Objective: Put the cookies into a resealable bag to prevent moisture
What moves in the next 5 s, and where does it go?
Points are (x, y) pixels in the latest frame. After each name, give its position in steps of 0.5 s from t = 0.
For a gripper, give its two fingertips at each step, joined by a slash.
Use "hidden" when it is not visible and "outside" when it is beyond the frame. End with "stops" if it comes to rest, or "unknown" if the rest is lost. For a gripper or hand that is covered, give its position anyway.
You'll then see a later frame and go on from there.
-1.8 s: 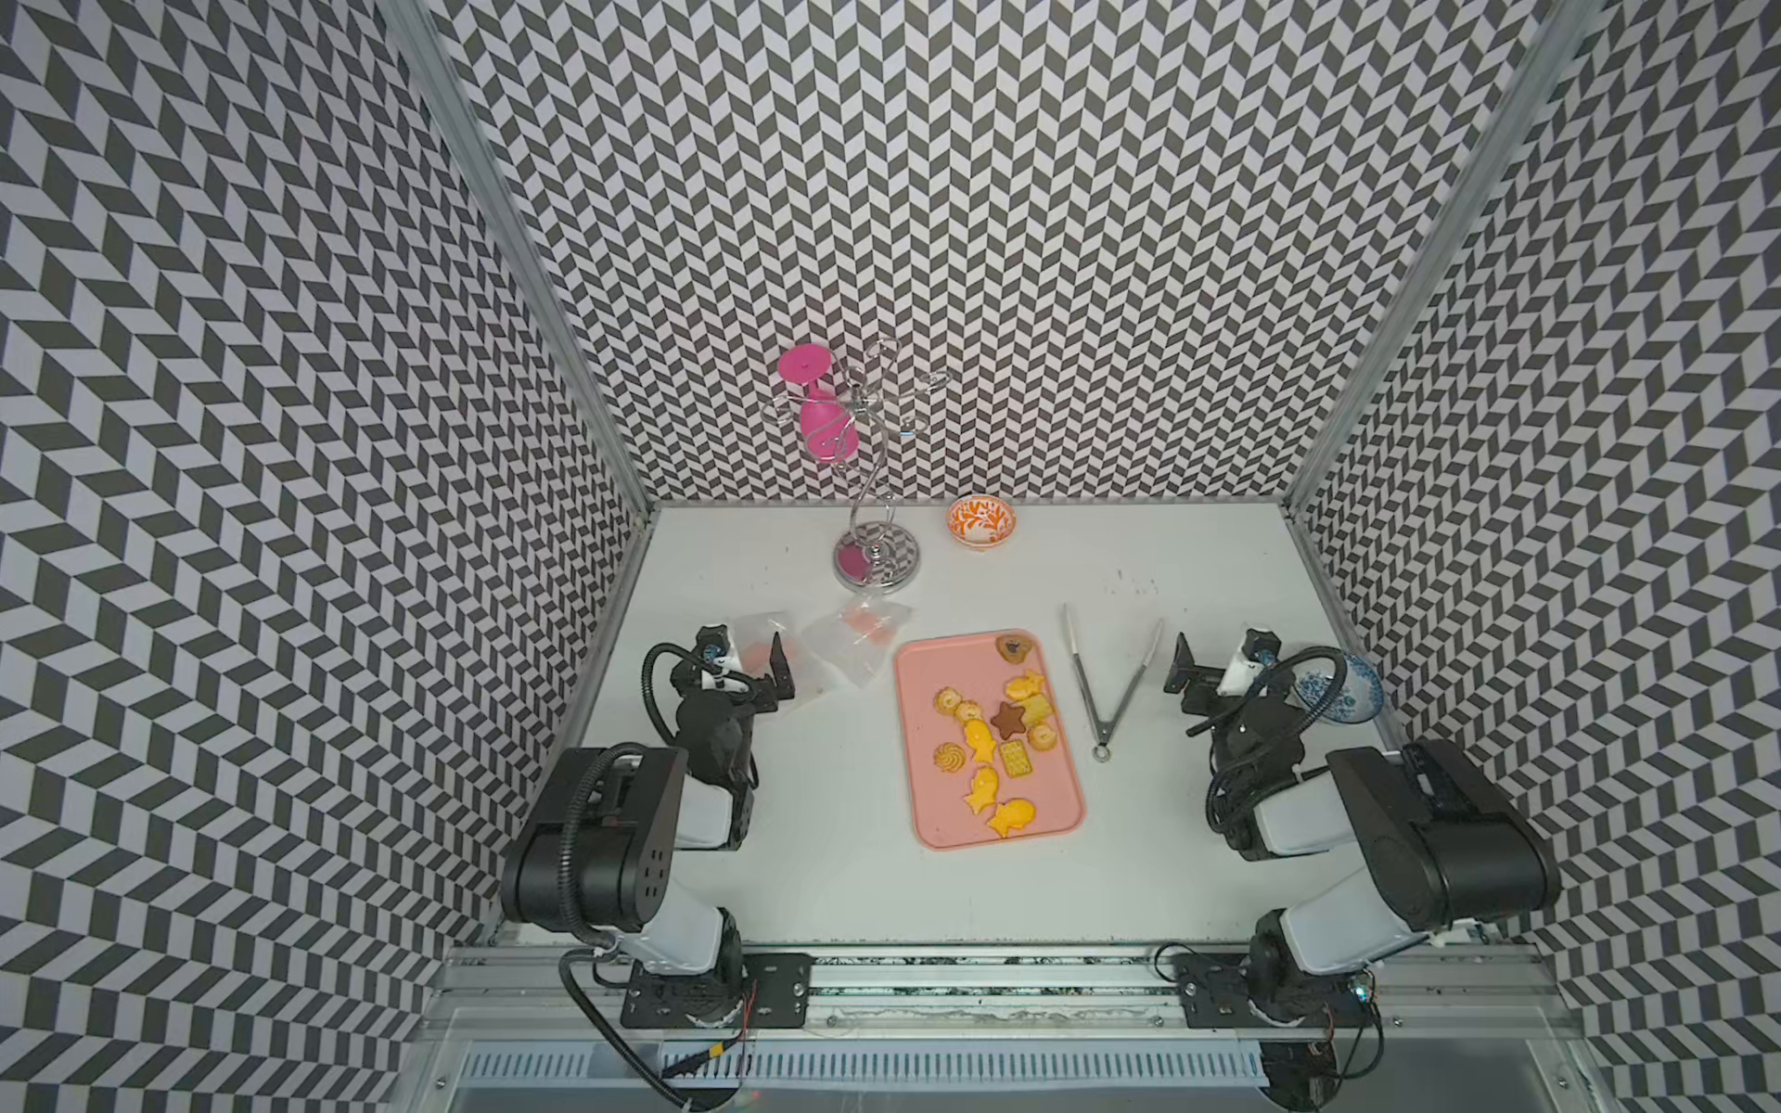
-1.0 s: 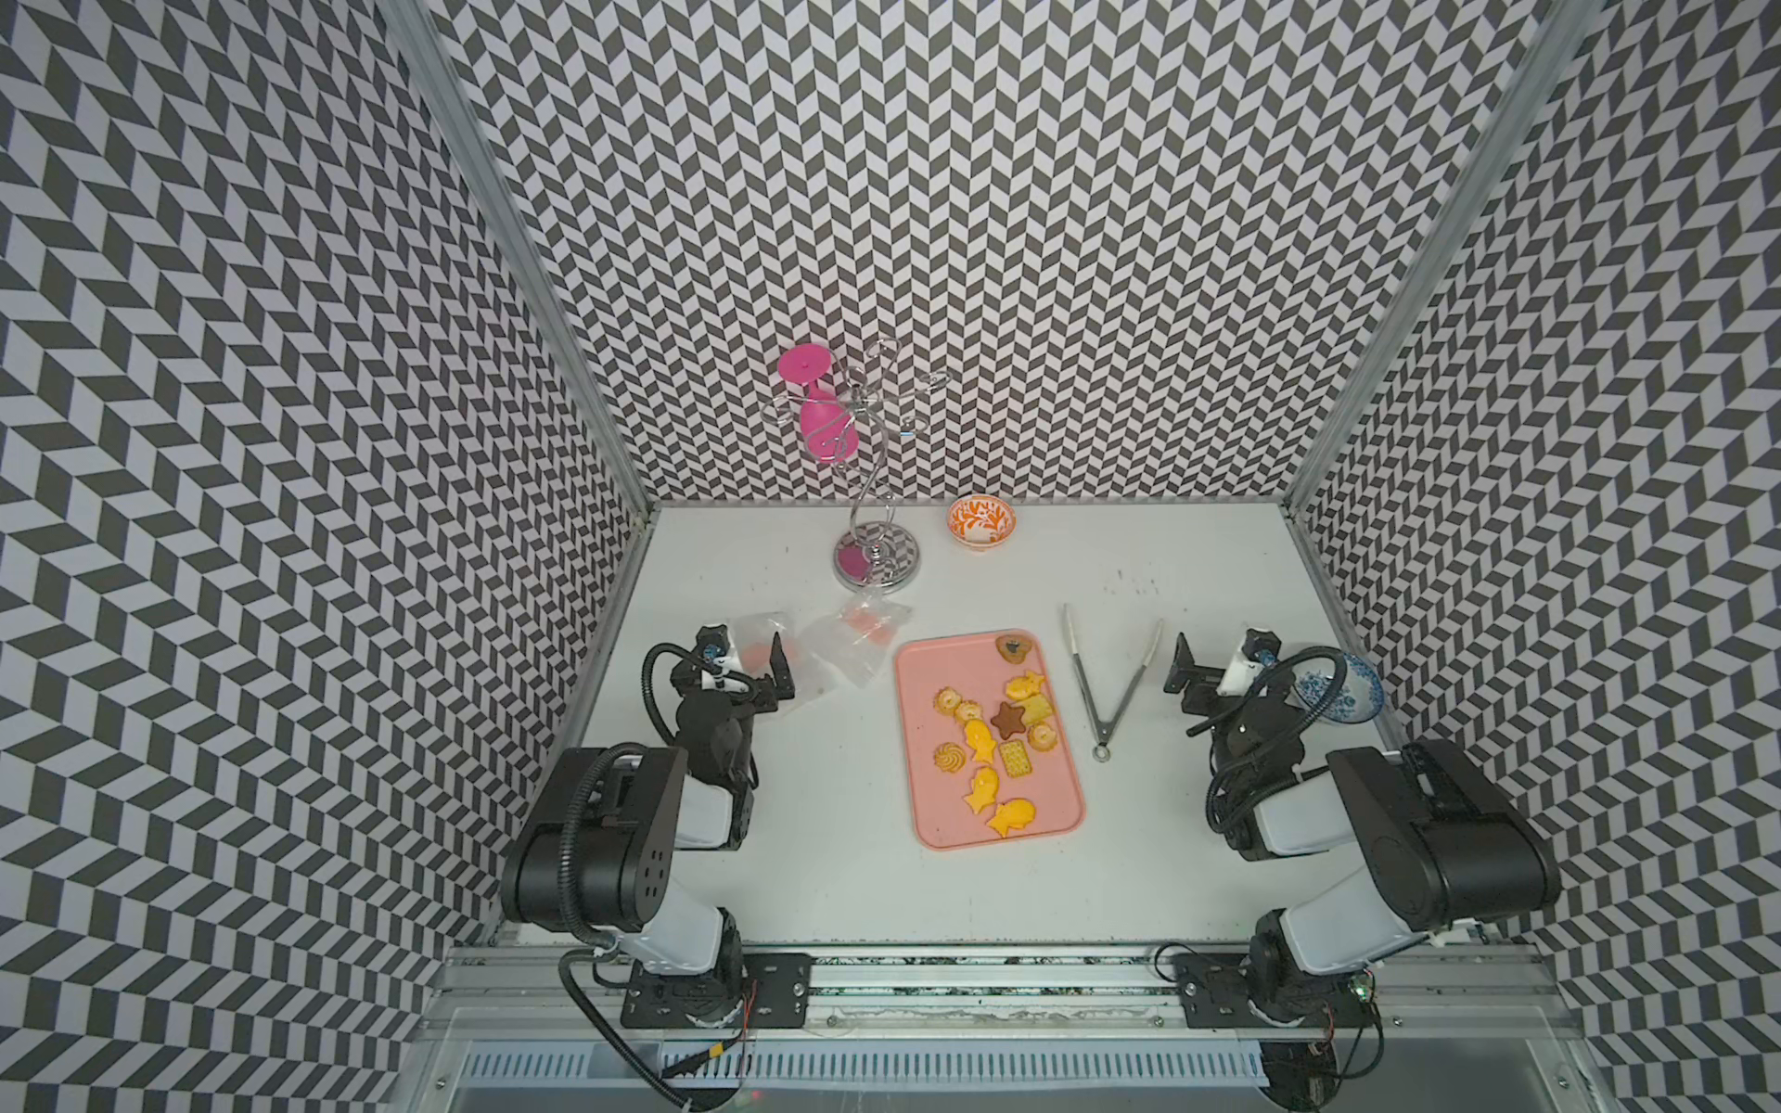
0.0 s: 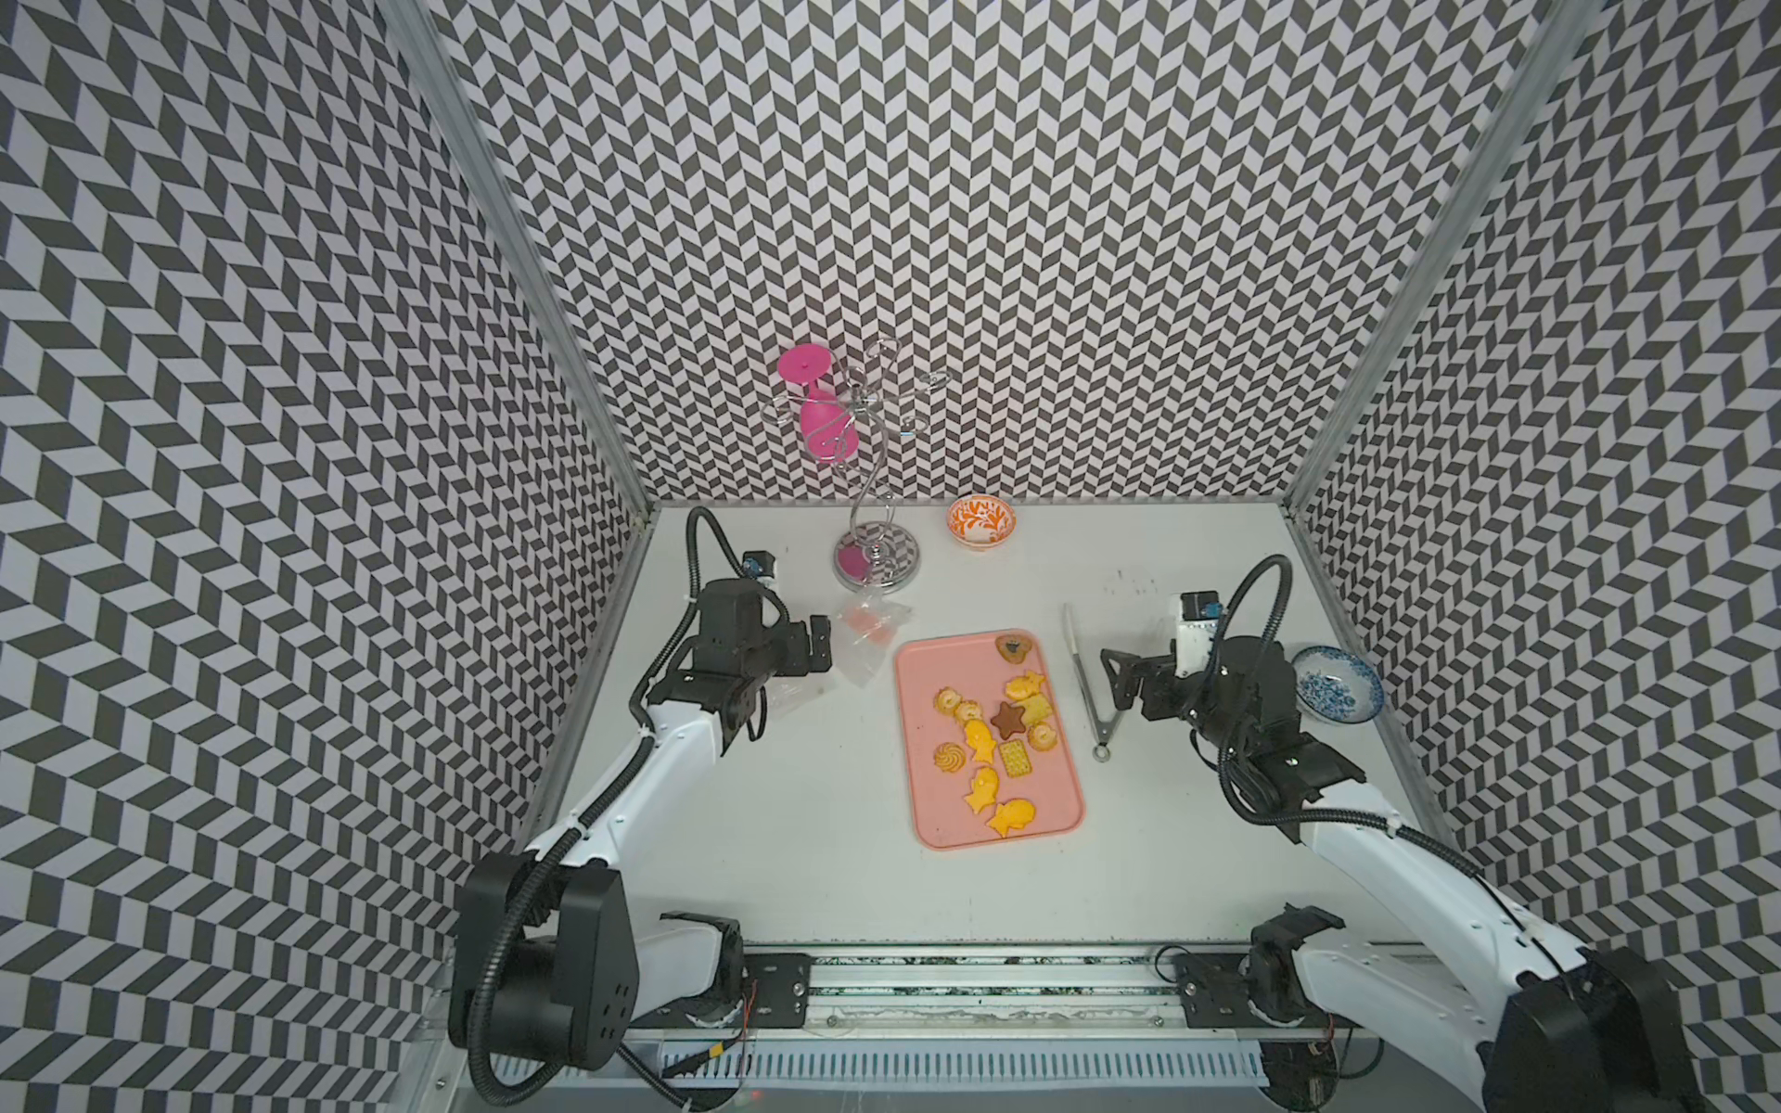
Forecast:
clear resealable bag: (776, 662) (776, 662) (776, 662) (776, 665) (796, 646) (850, 686) (882, 711) stops
left gripper: (829, 623)/(790, 612) (823, 691)/(794, 704) (810, 718)/(788, 737) (804, 721)/(796, 726) (827, 676)/(818, 679) (877, 695)/(872, 700) (907, 709)/(904, 715) (894, 710)/(891, 716) (874, 705)/(871, 711) stops
right gripper: (1102, 651)/(1124, 693) (1064, 695)/(1090, 735) (1046, 712)/(1074, 751) (1043, 712)/(1074, 751) (1038, 707)/(1071, 748) (963, 691)/(991, 724) (914, 682)/(933, 705) (913, 685)/(921, 698) stops

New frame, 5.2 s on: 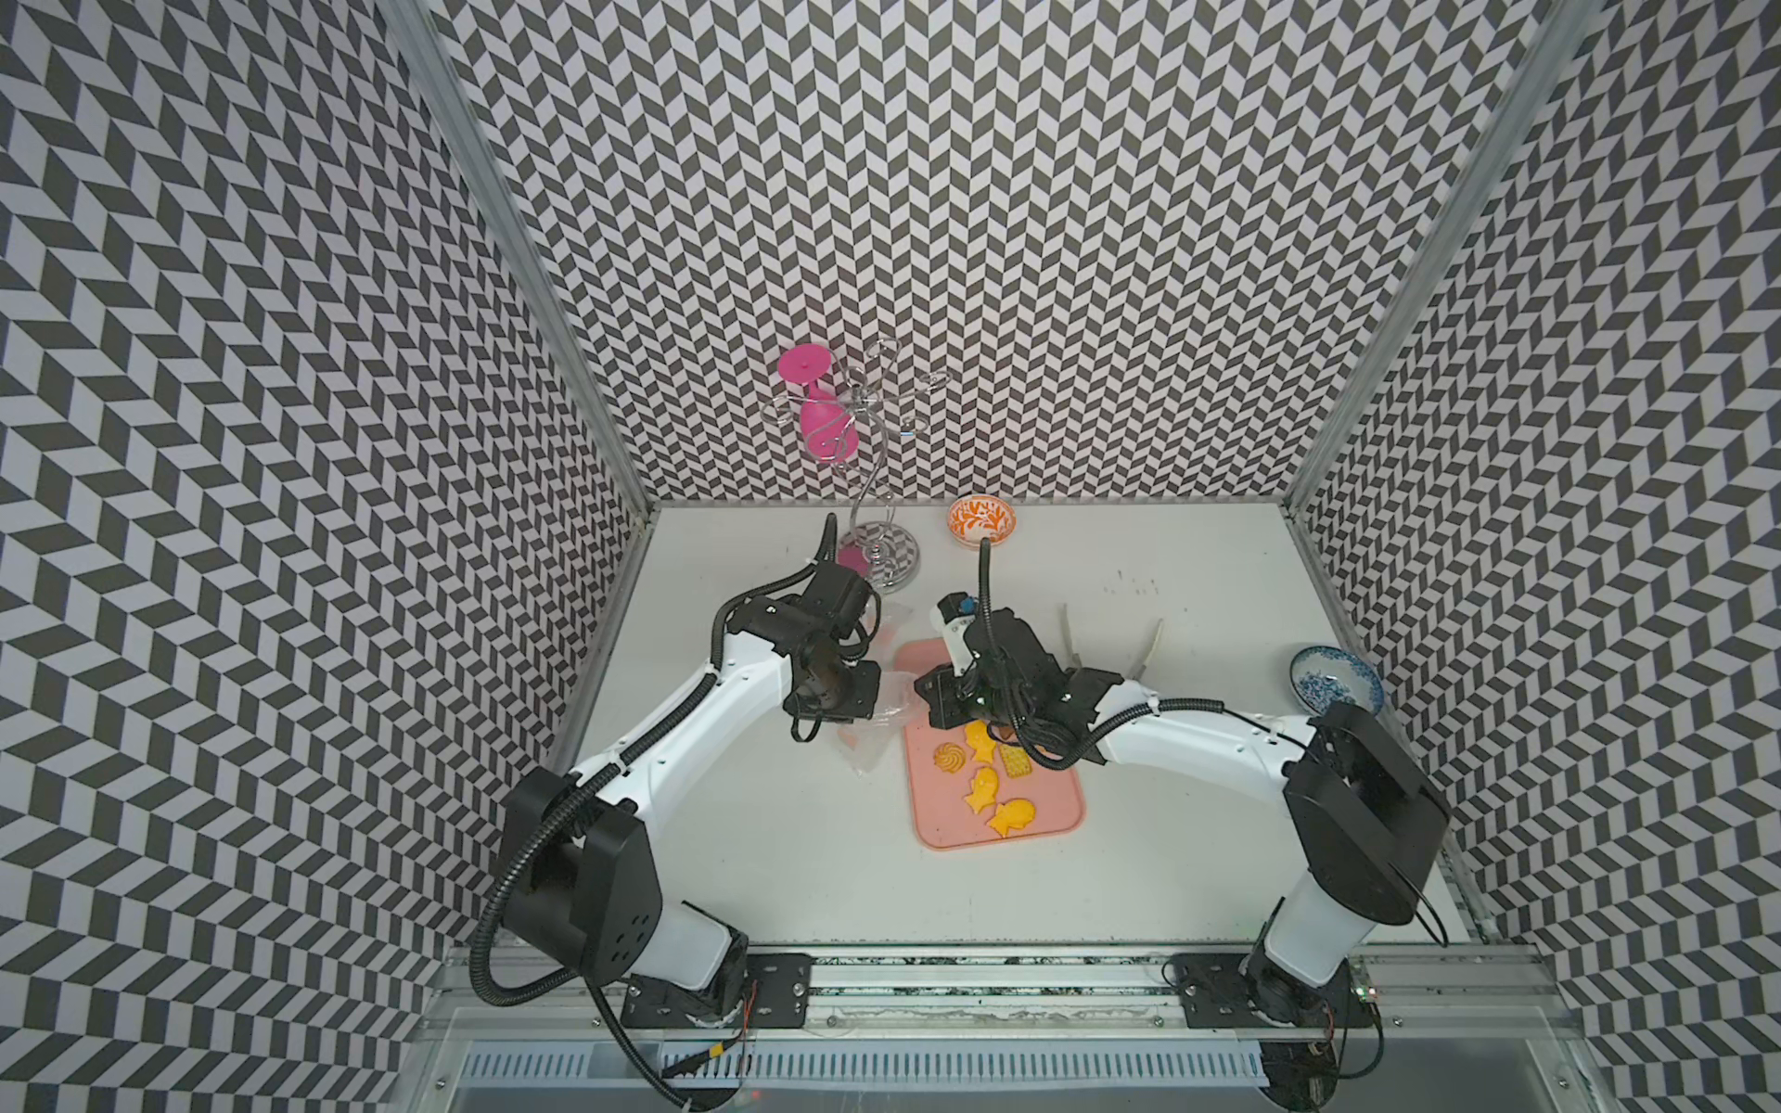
metal tongs with white tips: (1108, 682) (1108, 682) (1108, 682) (1108, 682) (1110, 680) (1115, 676) (1120, 672) (1115, 666) (1080, 703) (1067, 717) (1069, 729)
right gripper: (916, 682)/(918, 690) (910, 700)/(917, 711) (949, 688)/(973, 718) (1034, 707)/(1064, 720) (1088, 716)/(1120, 718) (1094, 710)/(1124, 711) (1100, 704)/(1128, 704) (1102, 689)/(1126, 684) (1084, 718)/(1100, 706) (1073, 731)/(1087, 717) (1075, 746)/(1088, 732)

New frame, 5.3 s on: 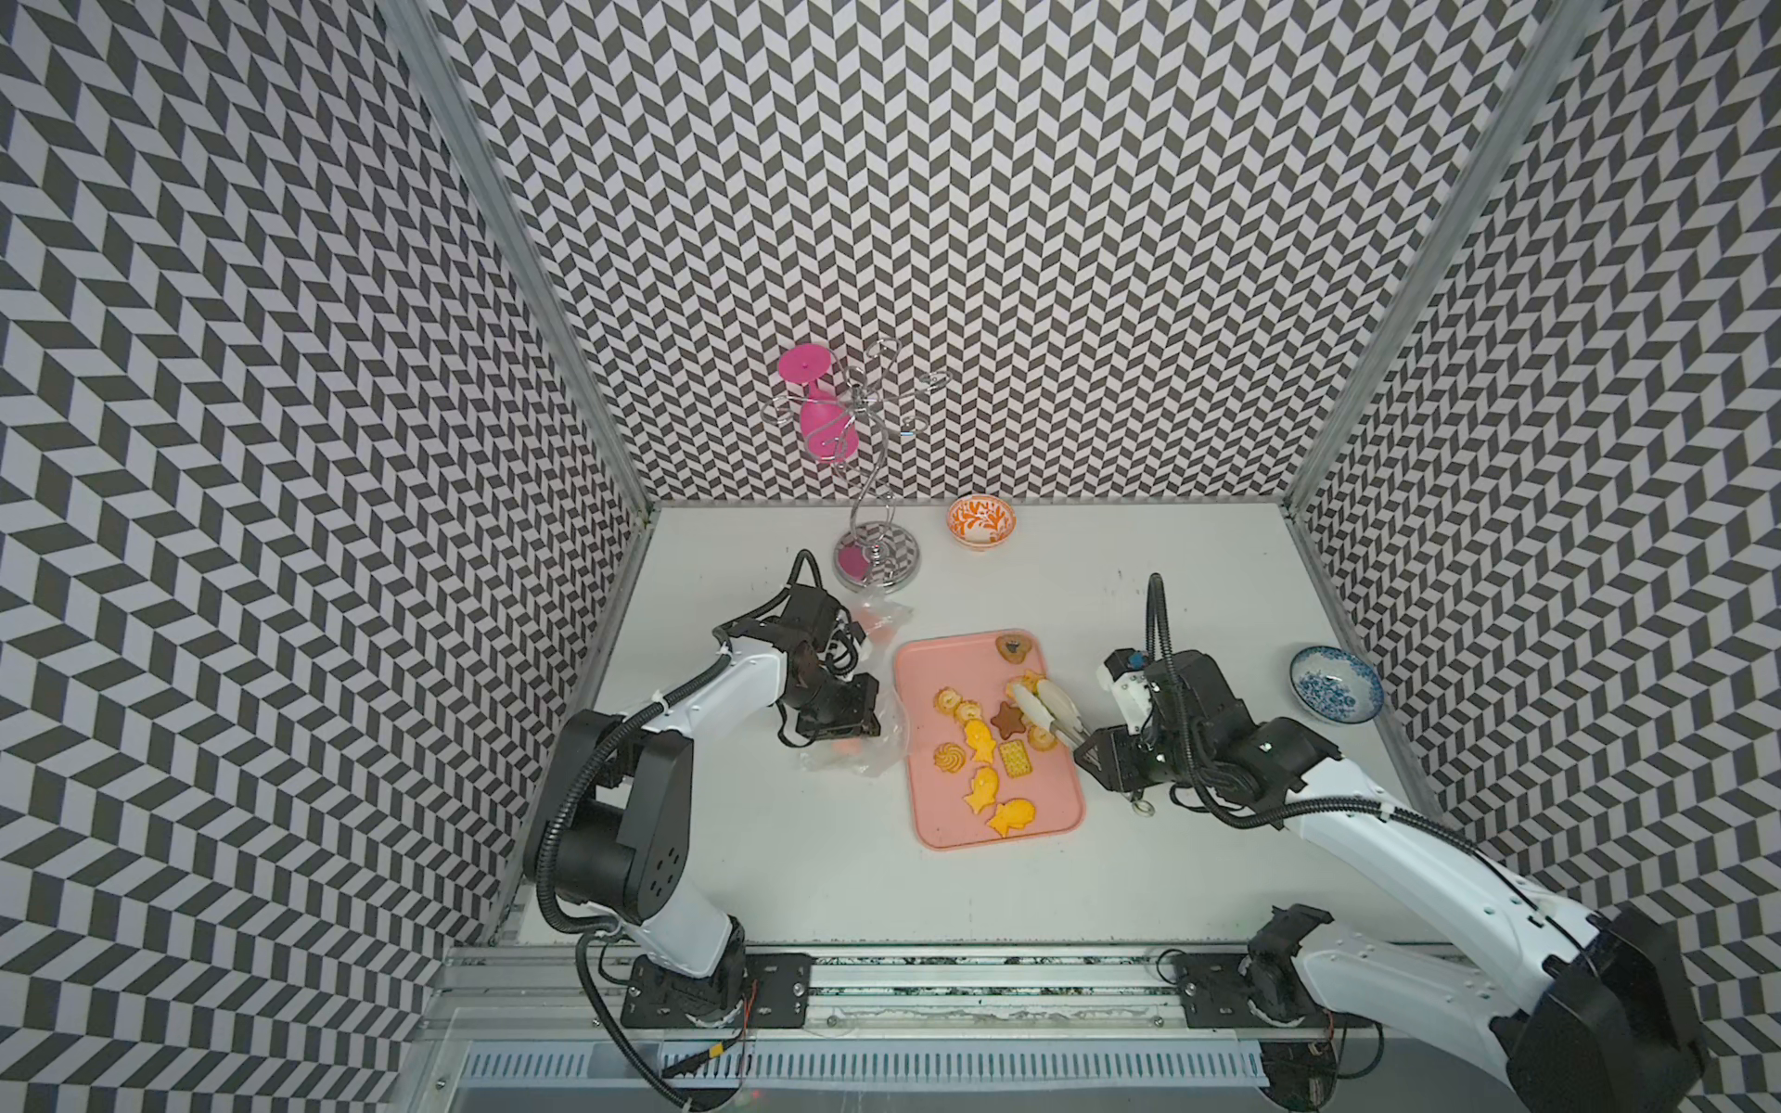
metal tongs with white tips: (1071, 737) (1058, 746) (1043, 746) (1041, 722) (1003, 714) (963, 707) (963, 707) (963, 707) (991, 676) (1032, 676) (1012, 707)
brown star cookie: (1007, 718) (1002, 721) (987, 723) (983, 695) (939, 690) (893, 687) (895, 690) (896, 698) (882, 732) stops
left gripper: (879, 726)/(877, 732) (879, 726)/(877, 732) (877, 731)/(874, 737) (879, 729)/(876, 735) (882, 712)/(879, 717) (885, 693)/(882, 698) stops
right gripper: (1077, 757)/(1091, 743) (1058, 762)/(1071, 748) (1048, 765)/(1059, 753) (1046, 742)/(1058, 731) (1011, 732)/(1023, 721) (974, 723)/(985, 712) (974, 723)/(985, 712) (974, 723)/(985, 712) (999, 693)/(1010, 682) (1031, 693)/(1045, 682) (1016, 724)/(1030, 706)

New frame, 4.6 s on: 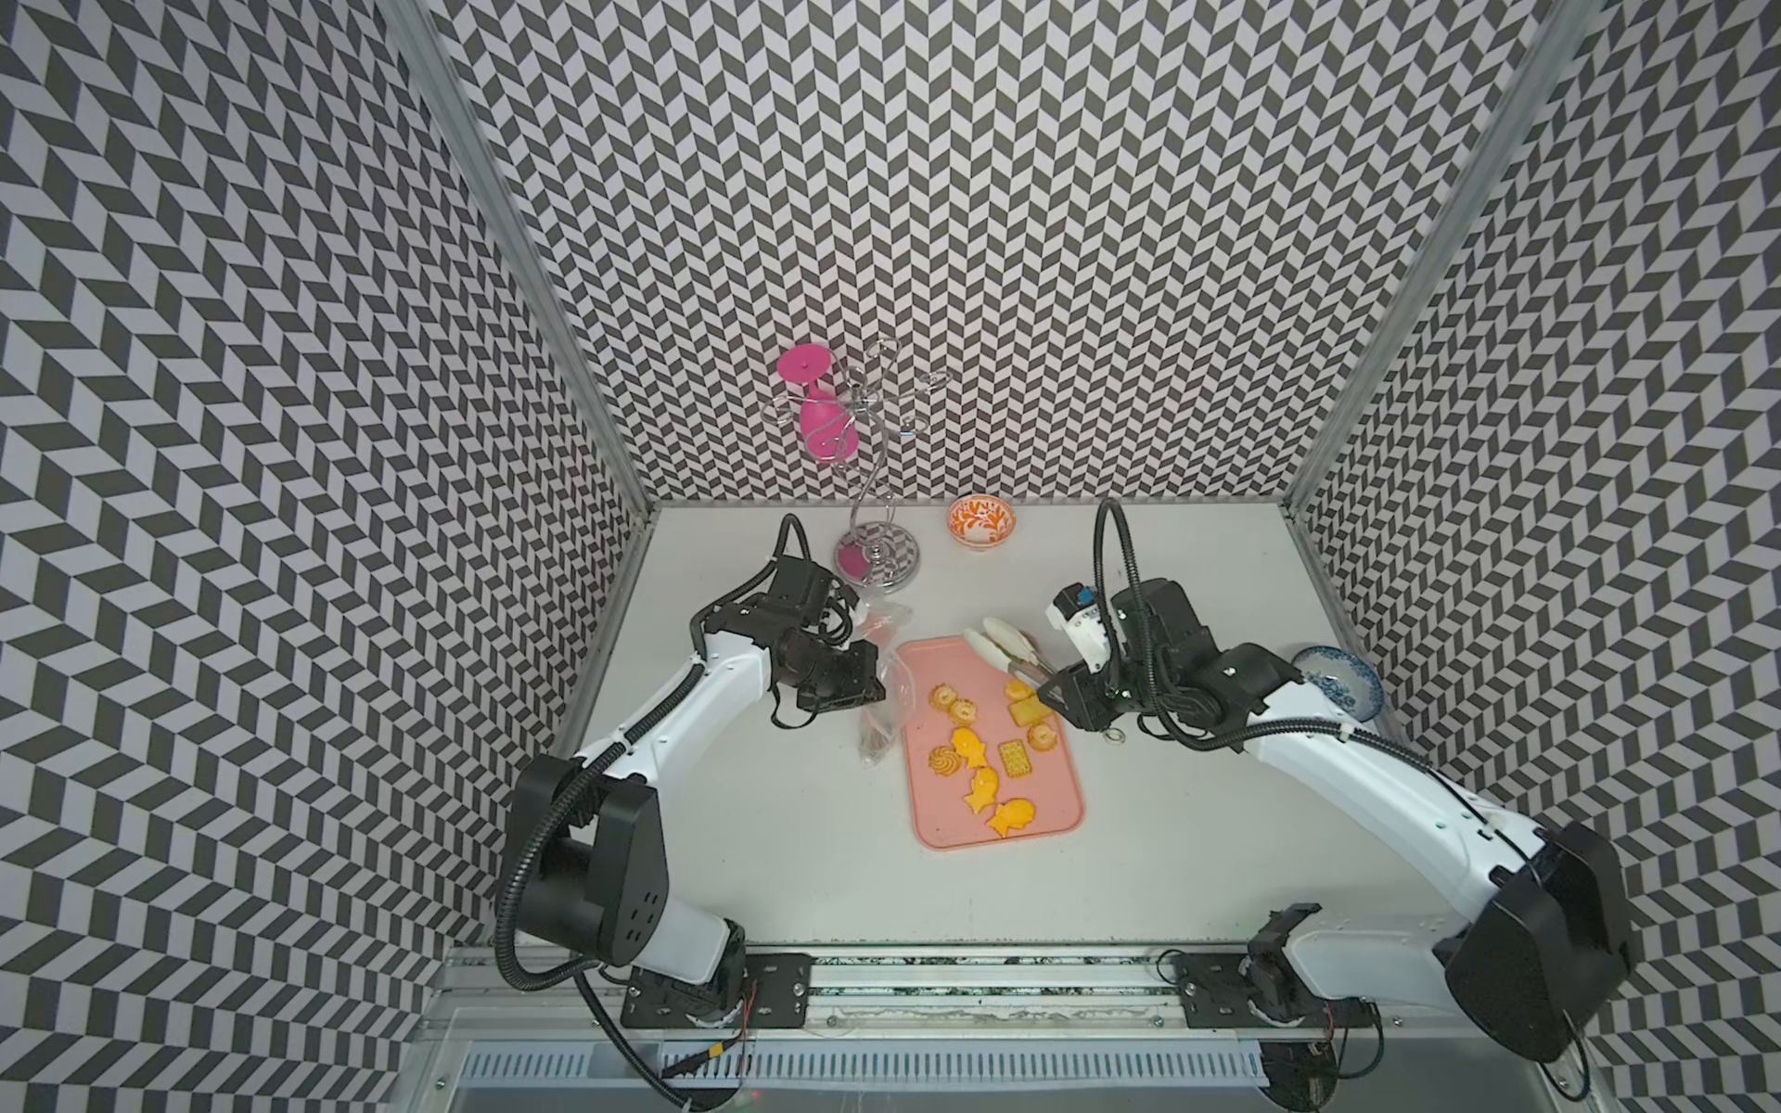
metal tongs with white tips: (1041, 676) (1005, 715) (993, 712) (996, 715) (986, 707) (975, 698) (967, 697) (963, 707) (1022, 708) (1049, 713) (1028, 722)
round golden cookie: (943, 696) (943, 696) (943, 696) (943, 693) (926, 680) (909, 667) (897, 673) (893, 707) (885, 695) stops
right gripper: (1038, 693)/(1052, 682) (1010, 732)/(1024, 712) (993, 726)/(1007, 710) (993, 726)/(1005, 712) (990, 722)/(1001, 708) (987, 718)/(998, 704) (983, 719)/(994, 704) (977, 729)/(988, 712) (1029, 729)/(1042, 712) (1053, 732)/(1066, 714) (1033, 738)/(1046, 720)

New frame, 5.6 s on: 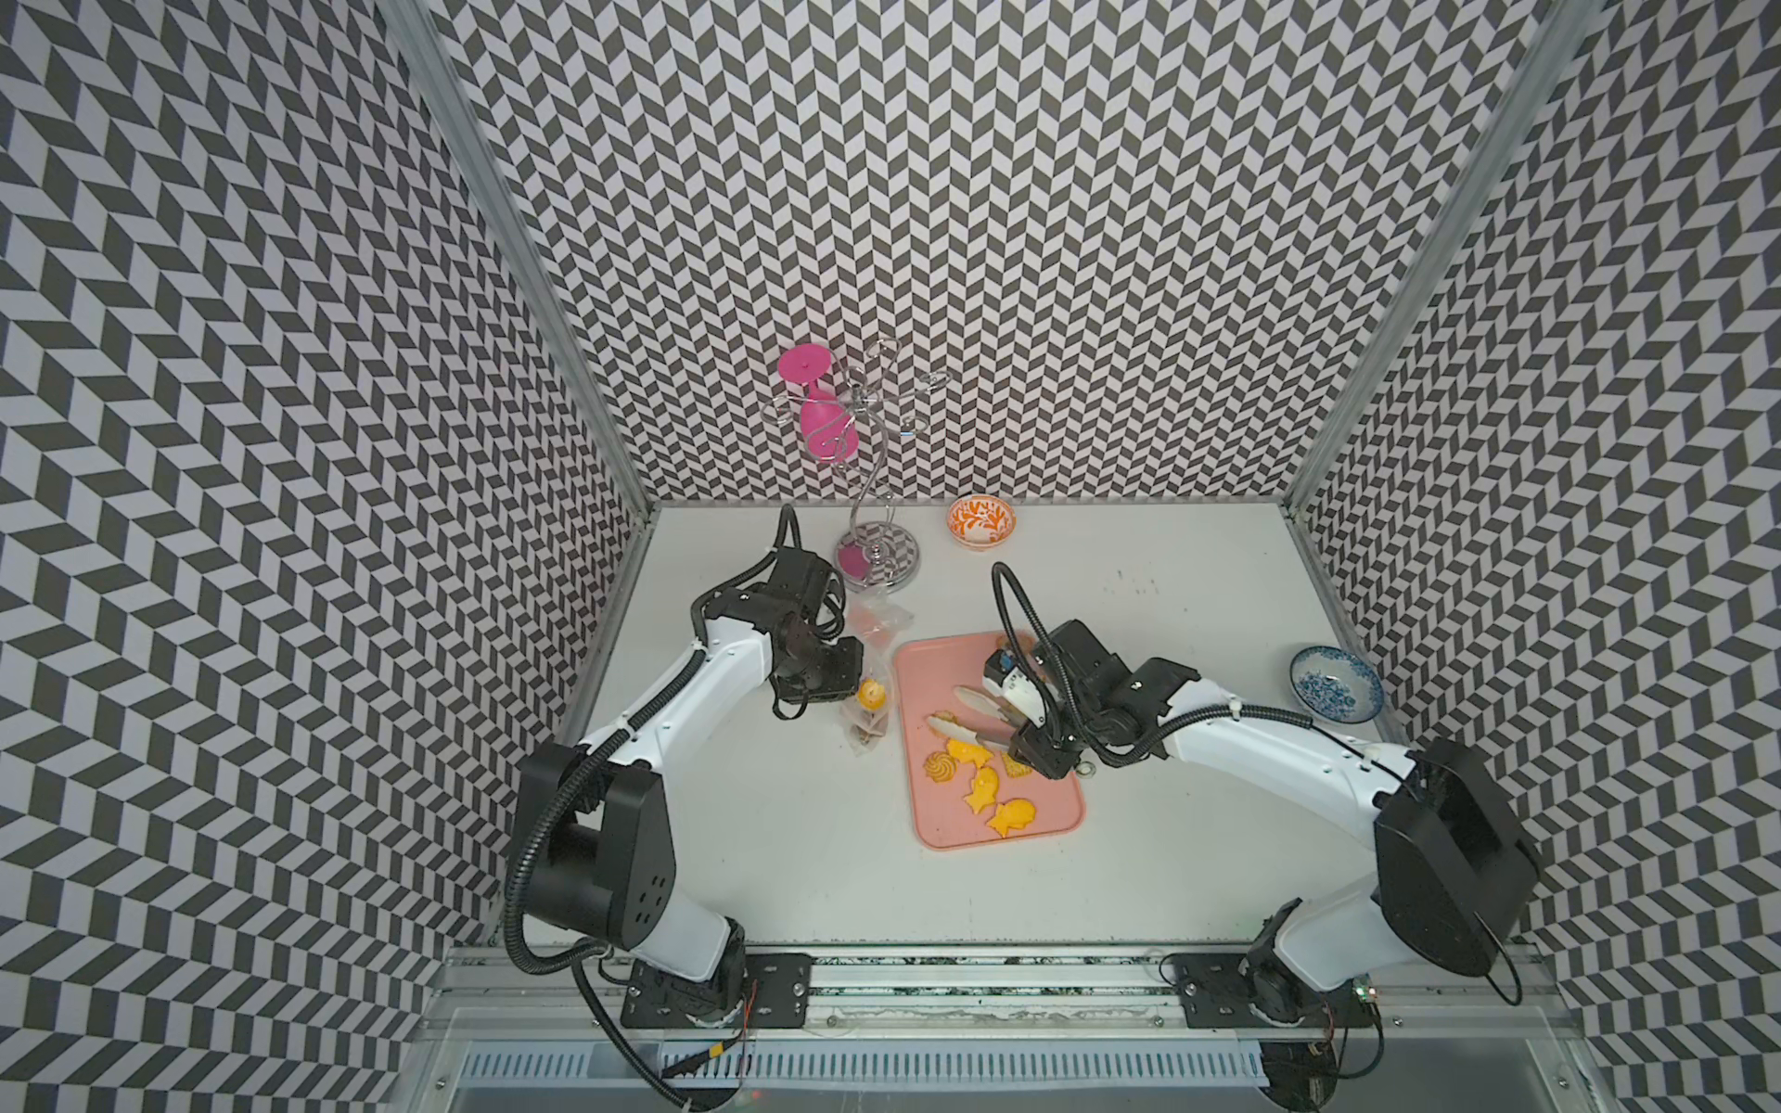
metal tongs with white tips: (1002, 732) (1005, 727) (1009, 723) (1012, 719) (1013, 711) (1009, 696) (990, 743) (989, 745) (991, 739) stops
small round golden cookie: (966, 712) (962, 708) (959, 703) (961, 695) (960, 691) (927, 740) (927, 740) (929, 731) (933, 720) (936, 715) (934, 704)
right gripper: (1010, 746)/(1021, 726) (1011, 741)/(1022, 723) (1012, 736)/(1024, 719) (1013, 732)/(1024, 718) (1016, 722)/(1027, 708) (1015, 710)/(1026, 696) (998, 760)/(1010, 741) (993, 760)/(1004, 744) (992, 749)/(1002, 736) stops

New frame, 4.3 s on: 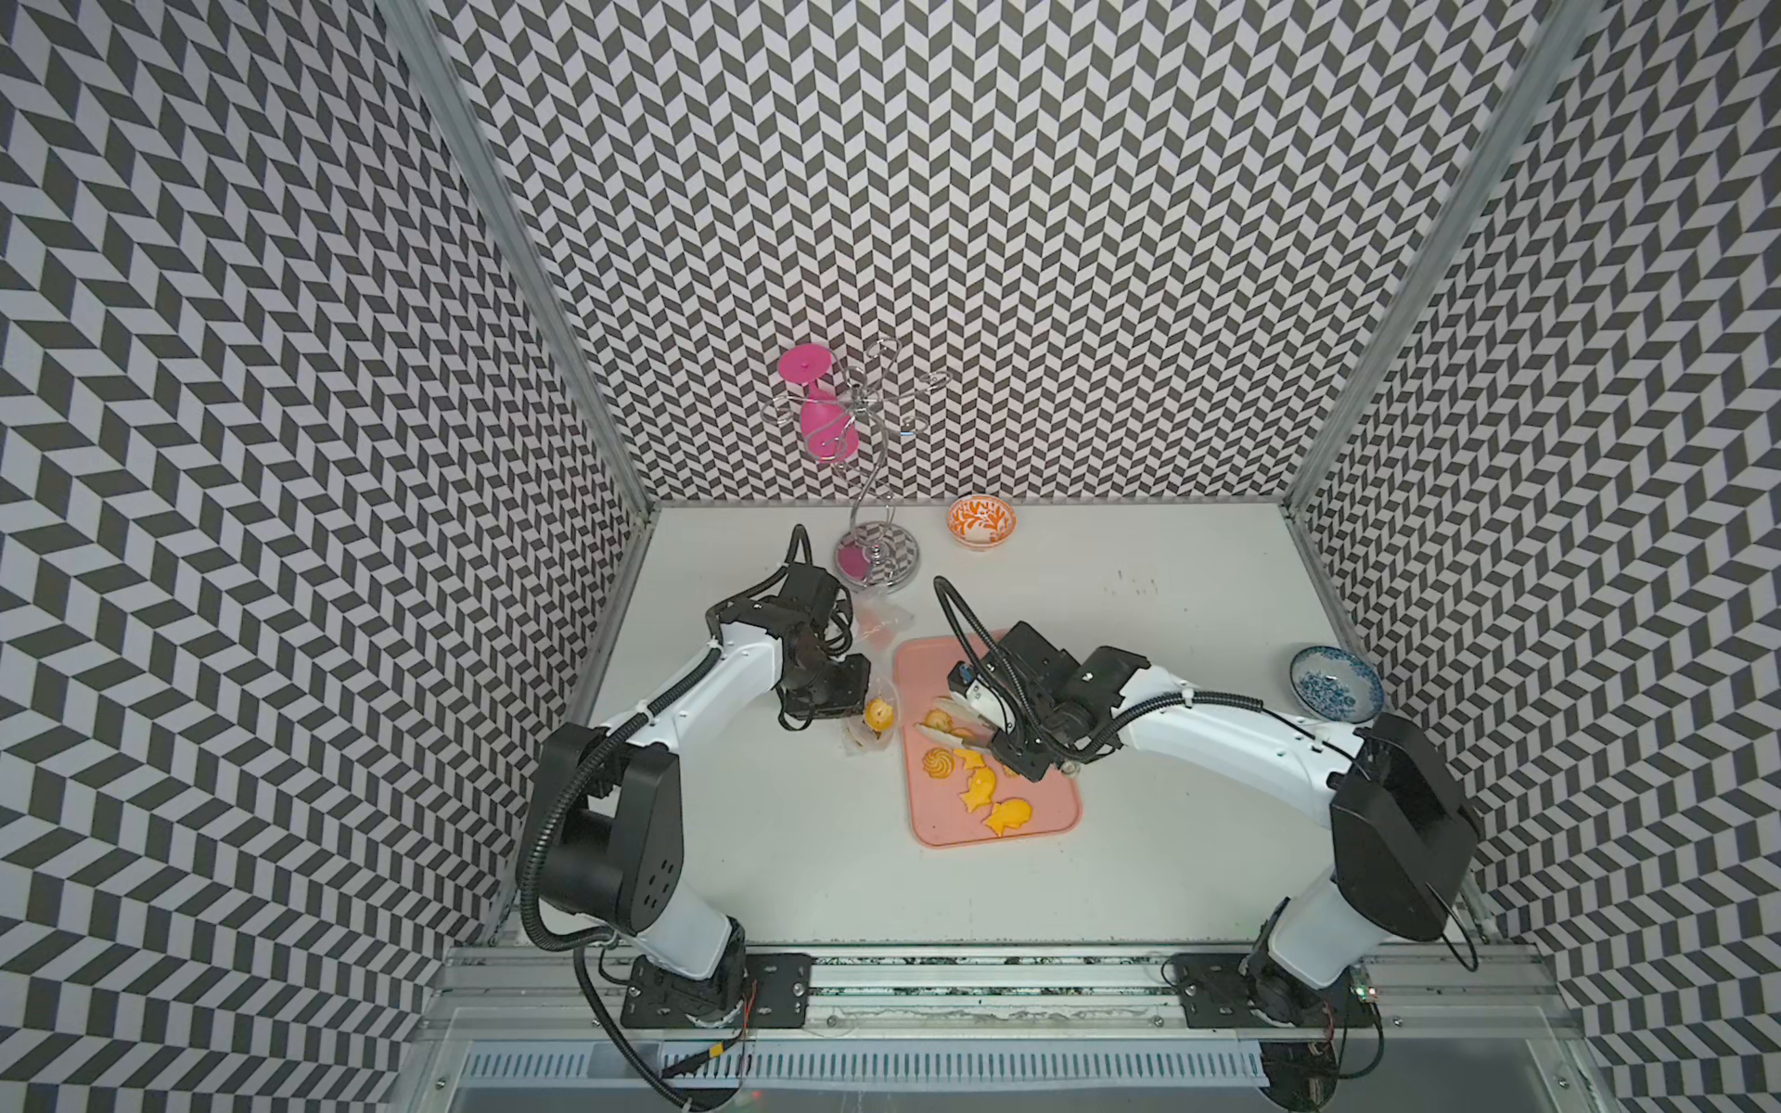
metal tongs with white tips: (991, 737) (993, 733) (982, 717) (966, 706) (961, 698) (980, 707) (1000, 750) (1008, 774) (996, 768) stops
small round golden cookie: (935, 718) (937, 711) (924, 689) (902, 677) (877, 700) (865, 726) stops
right gripper: (991, 746)/(1002, 735) (991, 741)/(1002, 730) (989, 732)/(999, 719) (979, 724)/(987, 710) (972, 716)/(982, 701) (992, 726)/(1002, 709) (1015, 766)/(1025, 749) (1022, 787)/(1031, 771) (1005, 779)/(1013, 765) stops

